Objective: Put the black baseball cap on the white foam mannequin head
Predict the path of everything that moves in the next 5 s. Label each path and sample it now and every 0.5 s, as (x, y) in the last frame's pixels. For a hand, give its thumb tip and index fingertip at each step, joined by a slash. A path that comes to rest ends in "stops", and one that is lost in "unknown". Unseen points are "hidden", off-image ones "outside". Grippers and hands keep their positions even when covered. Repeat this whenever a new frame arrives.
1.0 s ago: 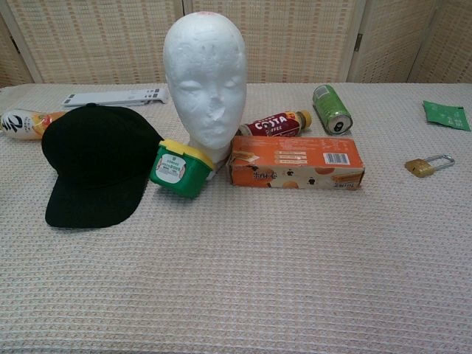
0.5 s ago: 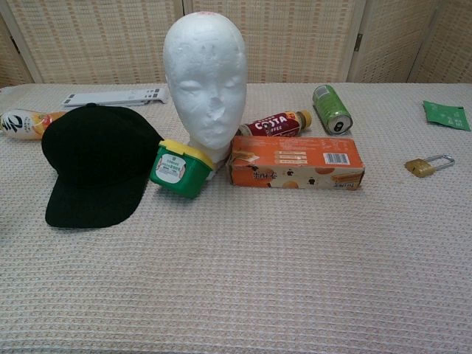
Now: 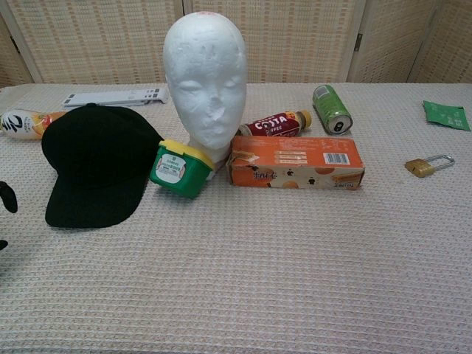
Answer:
black baseball cap: (100, 164) (100, 164) (100, 164) (100, 158) (103, 155) (108, 142) (119, 122) (118, 115) (113, 90) (130, 31) (199, 0)
five-fingered robot hand: (6, 243)/(14, 210) (67, 251)/(88, 215) (78, 238)/(97, 211) (77, 226)/(94, 204) (80, 218)/(91, 206) (79, 197)/(87, 186) (81, 160)/(88, 146) (73, 136)/(77, 130) (52, 67)/(55, 60) (48, 1)/(53, 0) outside

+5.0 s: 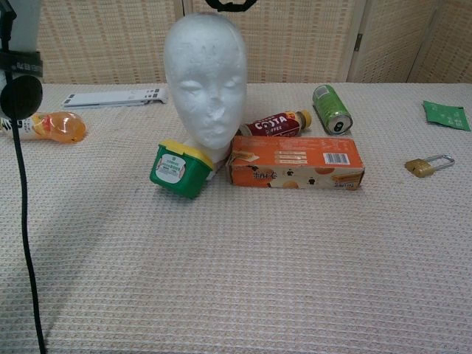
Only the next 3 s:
black baseball cap: (199, 0) (240, 22) (219, 6) (212, 11) (199, 43) (194, 49) (194, 50)
five-fingered robot hand: outside outside (136, 1)/(139, 0) (124, 32)/(131, 21) (111, 41)/(117, 29) (108, 79)/(117, 24) (18, 133)/(9, 19)

